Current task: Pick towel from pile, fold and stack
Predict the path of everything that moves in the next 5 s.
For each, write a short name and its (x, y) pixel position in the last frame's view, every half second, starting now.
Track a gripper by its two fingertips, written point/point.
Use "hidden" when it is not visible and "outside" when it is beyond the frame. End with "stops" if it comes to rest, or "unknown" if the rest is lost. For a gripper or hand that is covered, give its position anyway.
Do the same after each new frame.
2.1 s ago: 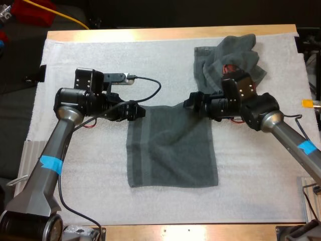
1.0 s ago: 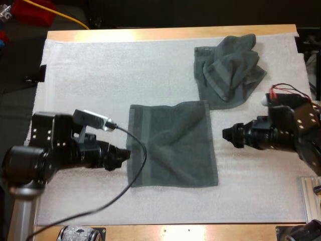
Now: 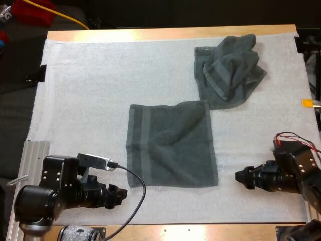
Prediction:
robot's left gripper: (106, 188)/(126, 188) (110, 182)/(129, 181) (110, 183)/(129, 181) (110, 183)/(129, 181) (111, 183)/(130, 181) (112, 181)/(131, 179) (116, 184)/(133, 181) (123, 185)/(139, 180) (120, 181)/(136, 178) stops
robot's right gripper: (238, 176)/(257, 170) (220, 169)/(236, 166) (216, 179)/(231, 177) (209, 178)/(223, 177) (211, 178)/(220, 178) (215, 178)/(217, 178) (221, 179)/(221, 179) (223, 181)/(228, 180) (214, 176)/(232, 173) (209, 177)/(225, 176) (203, 178)/(218, 179)

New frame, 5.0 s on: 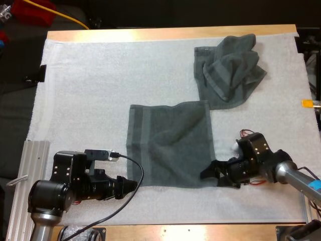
dark gray towel: (172, 146) (173, 146) (173, 146) (174, 146) (174, 146) (174, 146) (174, 145) (174, 145) (175, 153) (177, 161) (178, 169)
robot's left gripper: (119, 182)/(136, 180) (119, 182)/(136, 180) (121, 179)/(137, 176) (126, 180)/(142, 174) (131, 182)/(146, 174) (135, 184)/(150, 175) (140, 180)/(153, 170) (147, 185)/(157, 178) (147, 185)/(147, 185) (139, 193)/(140, 193) (141, 195)/(142, 195)
robot's right gripper: (203, 178)/(218, 179) (212, 179)/(217, 179) (220, 175)/(221, 175) (221, 177)/(222, 177) (221, 177)/(222, 177) (221, 177)/(222, 177) (221, 177)/(222, 177) (221, 177)/(222, 177) (222, 178)/(223, 178) (228, 189)/(229, 189) (219, 196)/(220, 196)

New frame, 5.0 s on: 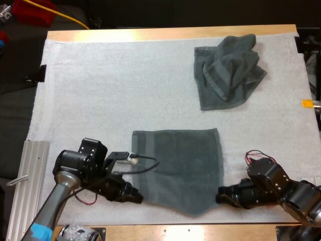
dark gray towel: (178, 169) (178, 158) (178, 152) (178, 150) (178, 148) (178, 149) (177, 149) (177, 149) (177, 149) (178, 149) (181, 149)
robot's left gripper: (141, 195)/(142, 195) (155, 170)/(156, 170) (148, 144)/(149, 143) (144, 143)/(145, 143) (143, 146)/(156, 139) (137, 152)/(151, 149) (119, 171)/(135, 173) (108, 175)/(127, 176) (110, 166)/(129, 166) (119, 172)/(136, 171) (119, 174)/(136, 172)
robot's right gripper: (219, 196)/(220, 196) (213, 167)/(214, 167) (216, 146)/(217, 146) (216, 138)/(217, 138) (205, 121)/(213, 125) (210, 132)/(219, 131) (222, 156)/(234, 152) (237, 159)/(254, 156) (227, 148)/(244, 145) (217, 147)/(231, 146) (214, 152)/(227, 152)

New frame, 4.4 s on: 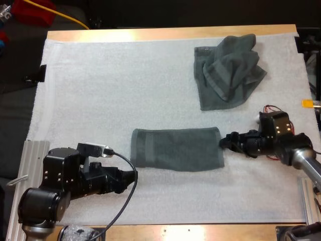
dark gray towel: (177, 149) (180, 149) (183, 149) (186, 150) (221, 147) (226, 147) (217, 148) (215, 149) (214, 150) (213, 151) (213, 152)
robot's left gripper: (119, 171)/(136, 170) (119, 174)/(136, 172) (119, 174)/(136, 172) (119, 176)/(136, 174) (120, 176)/(137, 175) (121, 176)/(138, 176) (123, 177)/(139, 176) stops
robot's right gripper: (222, 145)/(237, 144) (215, 151)/(228, 151) (205, 155)/(215, 155) (221, 153)/(221, 153) (267, 145)/(268, 145) (241, 142)/(242, 142) (219, 148)/(220, 148) (203, 151)/(216, 148) (188, 154)/(207, 150) (182, 162)/(200, 158) (181, 156)/(199, 149)

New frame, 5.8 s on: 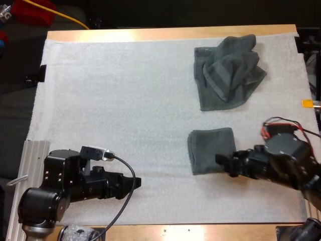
dark gray towel: (213, 151) (213, 151) (213, 151) (213, 151) (213, 151) (213, 151) (215, 151) (217, 151) (220, 156) (205, 139) (148, 140)
robot's left gripper: (124, 177)/(139, 177) (124, 176)/(140, 176) (128, 159)/(144, 158) (146, 155)/(162, 151) (173, 153)/(189, 145) (185, 158)/(200, 147) (202, 159)/(218, 148) (208, 160)/(219, 152) (216, 160)/(217, 160) (202, 141)/(203, 140) (146, 140)/(147, 140)
robot's right gripper: (218, 159)/(239, 148) (235, 159)/(257, 148) (235, 159)/(258, 147) (246, 162)/(271, 153) (247, 164)/(273, 156) (250, 170)/(276, 161) (250, 173)/(275, 164) stops

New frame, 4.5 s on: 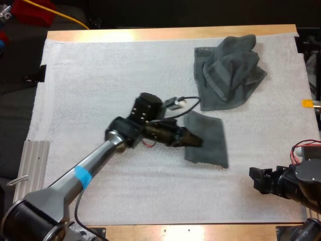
dark gray towel: (205, 139) (148, 140) (105, 144) (90, 142) (88, 142) (86, 144) (86, 146) stops
robot's left gripper: (202, 141)/(203, 140) (146, 140)/(147, 140) (90, 147)/(92, 147) (77, 141)/(81, 141) (62, 142)/(84, 138) (74, 155)/(95, 150) (78, 159)/(98, 154) (75, 143)/(96, 138) (73, 126)/(94, 121) (88, 133)/(110, 133) (88, 136)/(111, 138)
robot's right gripper: (250, 173)/(275, 164) (250, 173)/(275, 164) (250, 173)/(275, 164) (250, 173)/(275, 164) (250, 173)/(275, 164) (250, 173)/(275, 164) (250, 173)/(275, 164) (250, 173)/(275, 164) (250, 173)/(275, 164) (249, 165)/(275, 154) (254, 150)/(280, 139)

